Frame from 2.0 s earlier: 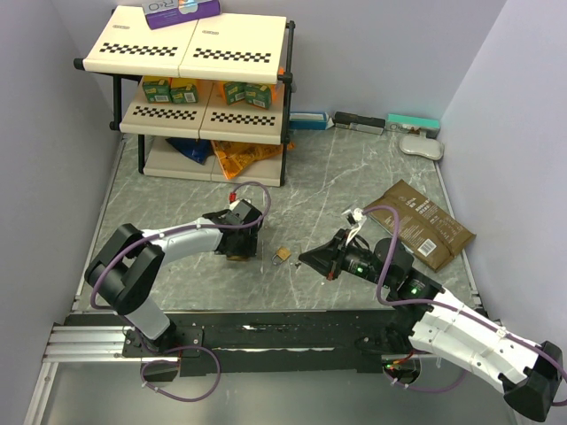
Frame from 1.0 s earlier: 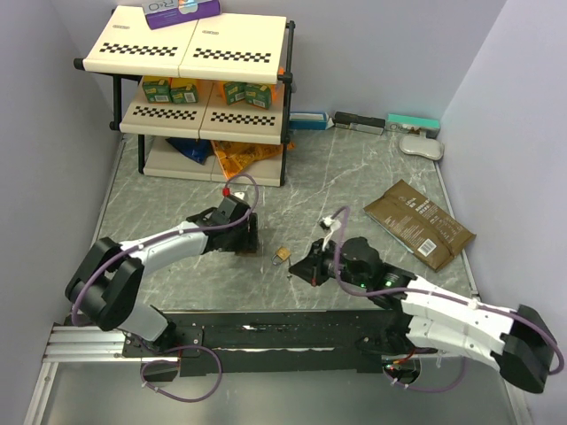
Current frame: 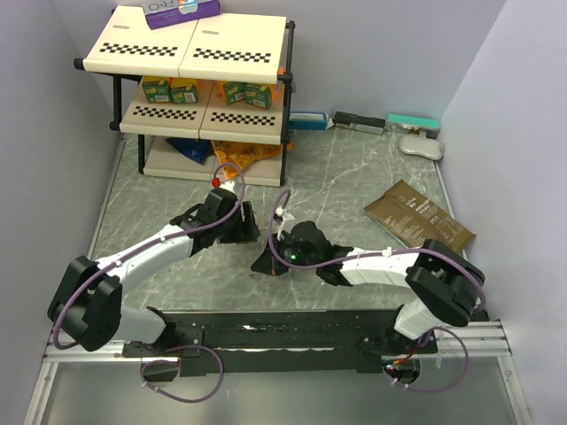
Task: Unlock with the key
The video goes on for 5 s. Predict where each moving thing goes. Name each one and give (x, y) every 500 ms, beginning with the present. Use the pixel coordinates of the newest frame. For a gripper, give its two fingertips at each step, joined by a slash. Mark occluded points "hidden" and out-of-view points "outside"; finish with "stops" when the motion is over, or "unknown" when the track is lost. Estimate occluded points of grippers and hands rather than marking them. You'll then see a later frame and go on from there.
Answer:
large brass padlock: (248, 232) (250, 231) (252, 229) (253, 227) (253, 225) (255, 223) (256, 222) (258, 221) (259, 219) stops
small silver keys on ring: (251, 268) (250, 261) (250, 254) (249, 251) (248, 249) (250, 246) (254, 244) (256, 242) (256, 240) stops
robot's left gripper: (238, 235)/(258, 233) (240, 234)/(260, 232) (241, 233)/(261, 231) (241, 232)/(261, 230) (241, 230)/(261, 228) (243, 227)/(262, 225) (245, 225)/(264, 223) (247, 225)/(266, 223) stops
robot's right gripper: (252, 267)/(252, 267) (251, 256)/(251, 256) (252, 251)/(252, 251) (251, 249)/(251, 249) (250, 247)/(250, 247) (252, 244)/(252, 244) (255, 241)/(255, 241) (258, 240)/(258, 240) (258, 239)/(258, 239) (258, 237)/(258, 237) (259, 233)/(259, 233)

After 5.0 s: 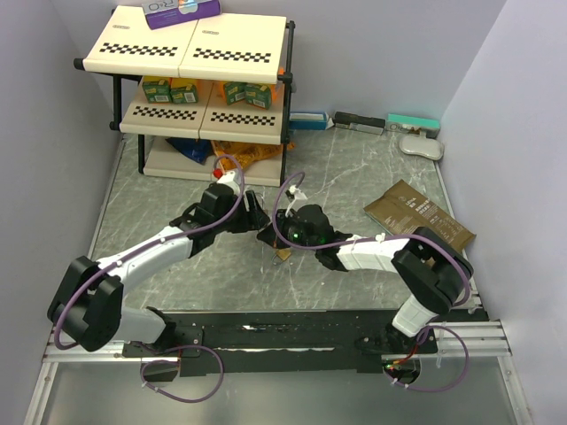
large brass padlock: (261, 216) (264, 213) (268, 211) (270, 209) (274, 208) (273, 208) (276, 211) stops
small silver keys on ring: (257, 236) (260, 234) (264, 230) (269, 228) (271, 228) (271, 229) (274, 231) (277, 233) stops
robot's left gripper: (250, 222)/(269, 220) (253, 219)/(271, 217) (258, 217)/(276, 215) (262, 216)/(280, 215) (264, 214)/(282, 213) (263, 215)/(280, 212) (270, 222)/(288, 218) (269, 221)/(286, 218) (269, 221)/(285, 219) stops
robot's right gripper: (259, 233)/(259, 233) (262, 230)/(262, 230) (267, 227)/(267, 227) (271, 225)/(271, 225) (273, 223)/(273, 223) (274, 224)/(274, 224) (279, 229)/(279, 229) stops

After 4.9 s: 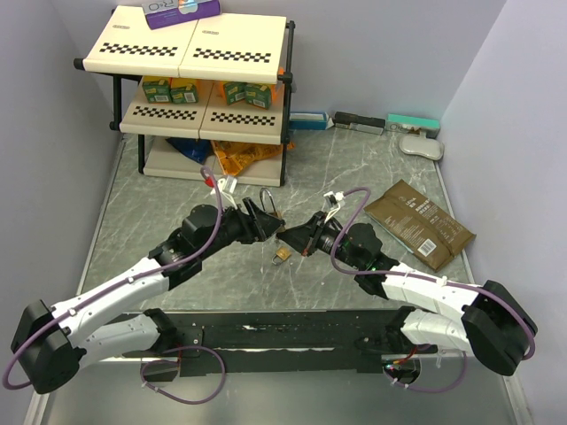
large brass padlock: (273, 212) (276, 216) (277, 221) (263, 222) (264, 242) (268, 258) (268, 262) (268, 264) (268, 264) (268, 264) (266, 256)
small silver keys on ring: (276, 236) (278, 239) (281, 241) (262, 242) (258, 263) (259, 280) (258, 284) (258, 286) (258, 286) (258, 286) (255, 278)
robot's left gripper: (269, 223)/(284, 222) (269, 225)/(286, 223) (268, 230)/(287, 226) (254, 226)/(273, 224) (259, 244)/(269, 255) (264, 262)/(267, 276) stops
robot's right gripper: (279, 231)/(279, 231) (280, 234)/(280, 234) (285, 238)/(289, 236) (294, 242)/(305, 236) (290, 233)/(298, 212) (278, 255)/(278, 230) (272, 264)/(271, 238) (272, 263)/(271, 241) (271, 263)/(271, 241) (269, 262)/(270, 244) (268, 256)/(270, 241)

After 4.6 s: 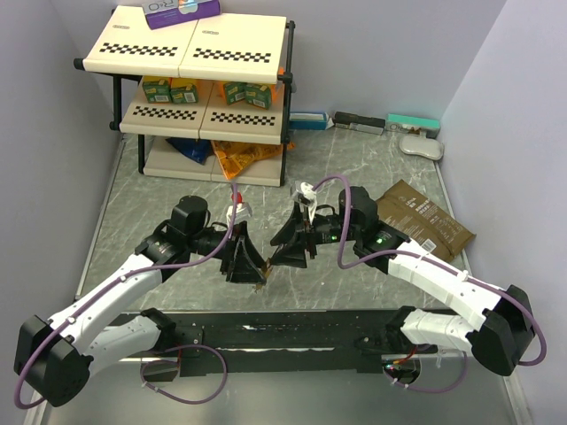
large brass padlock: (268, 264) (266, 254) (263, 244) (262, 244) (257, 246) (243, 249) (229, 255) (216, 244) (218, 236) (220, 228) (222, 220)
small silver keys on ring: (258, 286) (254, 276) (250, 265) (252, 265) (246, 266) (234, 270) (225, 274) (212, 261) (214, 254) (217, 248) (220, 242)
robot's left gripper: (266, 266)/(266, 280) (264, 262)/(267, 275) (255, 250)/(266, 262) (247, 247)/(262, 257) (242, 246)/(258, 254) (227, 255)/(247, 257) (217, 262)/(236, 260) (203, 250)/(223, 247) (199, 238)/(219, 235) (204, 232)/(224, 228) (212, 229)/(230, 224)
robot's right gripper: (269, 261)/(270, 244) (269, 255)/(272, 240) (269, 244)/(277, 233) (274, 236)/(275, 235) (269, 236)/(278, 231) (273, 242)/(289, 233) (286, 243)/(303, 231) (289, 243)/(306, 232) (287, 248)/(304, 238) (264, 261)/(279, 251) (232, 245)/(246, 237)

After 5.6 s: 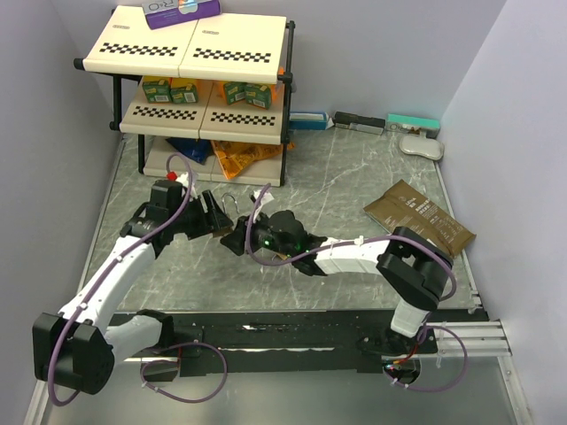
small silver keys on ring: (221, 240) hidden hidden hidden hidden (221, 240) (221, 240) hidden hidden hidden (231, 255)
robot's right gripper: (221, 240)/(232, 234) (218, 235)/(224, 232) (217, 234)/(221, 232) (219, 235)/(223, 233) (221, 236)/(226, 234) (220, 245)/(231, 240) (221, 240)/(230, 236) (222, 236)/(226, 235) (224, 235)/(224, 235) (227, 238)/(227, 238) (231, 256)/(231, 256)

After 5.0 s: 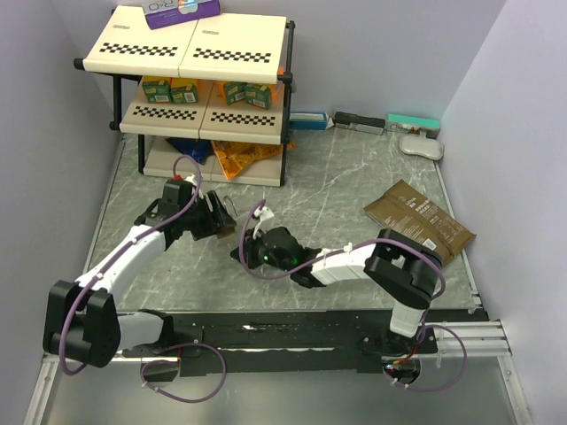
large brass padlock: (226, 222) (222, 213) (220, 230) (216, 241) (206, 235) (200, 231) stops
small silver keys on ring: (231, 255) (242, 269) (284, 242) (298, 238) (297, 240) (299, 242) (307, 241) (317, 238) (322, 242) stops
robot's left gripper: (217, 231)/(234, 223) (214, 220)/(231, 213) (209, 237)/(227, 233) (204, 248)/(223, 245) (192, 240)/(213, 238) (183, 238)/(204, 237) (179, 225)/(209, 224) (191, 210)/(223, 213) (247, 243)/(272, 261) (257, 256)/(283, 270) (255, 254)/(282, 267)
robot's right gripper: (231, 253)/(231, 253) (242, 266)/(242, 266) (291, 236)/(291, 236) (300, 238)/(300, 238) (299, 240)/(299, 240) (300, 242)/(300, 242) (310, 239)/(310, 239) (319, 236)/(319, 236) (324, 241)/(324, 241) stops

